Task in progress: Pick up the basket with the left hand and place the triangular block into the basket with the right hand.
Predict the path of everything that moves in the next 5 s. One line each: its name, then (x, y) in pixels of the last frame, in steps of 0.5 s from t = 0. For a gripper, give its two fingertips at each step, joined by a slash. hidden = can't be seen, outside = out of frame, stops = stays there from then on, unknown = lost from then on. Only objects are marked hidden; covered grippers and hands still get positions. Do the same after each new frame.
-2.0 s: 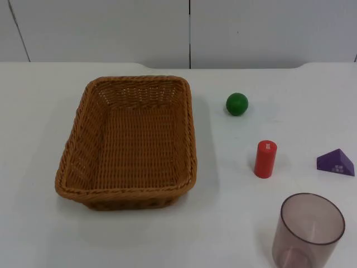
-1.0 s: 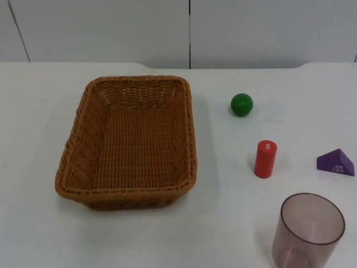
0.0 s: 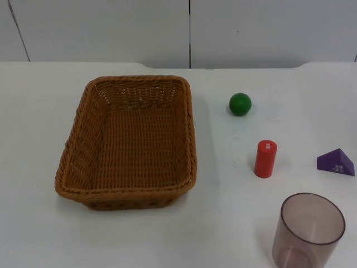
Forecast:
brown wicker basket: (131, 143) (131, 143) (131, 143) (131, 143) (130, 144) (131, 129) (137, 91) (141, 75) stops
robot's left gripper: outside outside/(49, 58) (61, 107)/(105, 97) (70, 147)/(111, 138) (85, 151)/(97, 148) (91, 147)/(97, 145) (96, 92)/(102, 90) (99, 81)/(105, 77) stops
robot's right gripper: outside outside outside outside outside outside outside outside outside outside (354, 152)/outside

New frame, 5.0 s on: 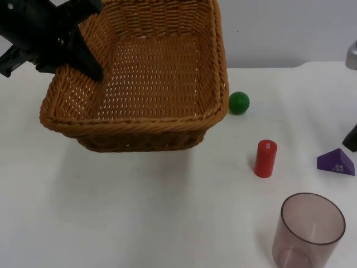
purple triangular block: (336, 163) (336, 163) (336, 163) (336, 163) (336, 163) (336, 150) (343, 102) hidden hidden hidden (165, 38)
robot's right gripper: (354, 152)/outside (347, 169)/outside (338, 182)/(347, 156) (336, 190)/(343, 164) (339, 187)/(344, 167) (335, 174)/(340, 164) (353, 89)/outside outside outside outside (148, 34)/(164, 26)

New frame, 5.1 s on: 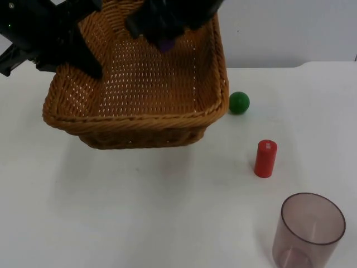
brown wicker basket: (141, 72) (141, 72) (141, 72) (141, 73) (140, 73) (140, 73) (141, 74) (141, 77) (141, 95) (148, 136) (152, 144)
purple triangular block: (165, 38) (163, 50) (159, 53) (154, 57) (153, 58) (152, 58) (153, 59) (154, 63) (154, 80) (159, 122) (159, 130)
robot's left gripper: (99, 78)/(104, 75) (99, 78)/(104, 75) (99, 78)/(104, 75) (99, 78)/(104, 75) (99, 78)/(104, 75) (98, 79)/(104, 75) (98, 79)/(104, 75) (99, 81)/(105, 78) (100, 97)/(106, 94) (110, 139)/(115, 136) (113, 148)/(119, 146)
robot's right gripper: (148, 49)/(163, 41) (145, 61)/(164, 50) (134, 69)/(175, 45) outside outside outside outside outside outside outside outside

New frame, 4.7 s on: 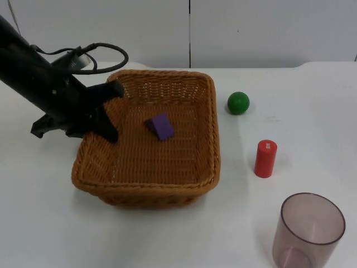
brown wicker basket: (152, 140) (152, 146) (153, 149) stops
purple triangular block: (160, 126) (159, 133) (162, 136) stops
robot's left gripper: (114, 143)/(119, 140) (114, 150)/(119, 148) (114, 152)/(122, 148) (103, 164)/(142, 144) (66, 106)/(112, 95) (14, 18)/(78, 13) outside outside outside stops

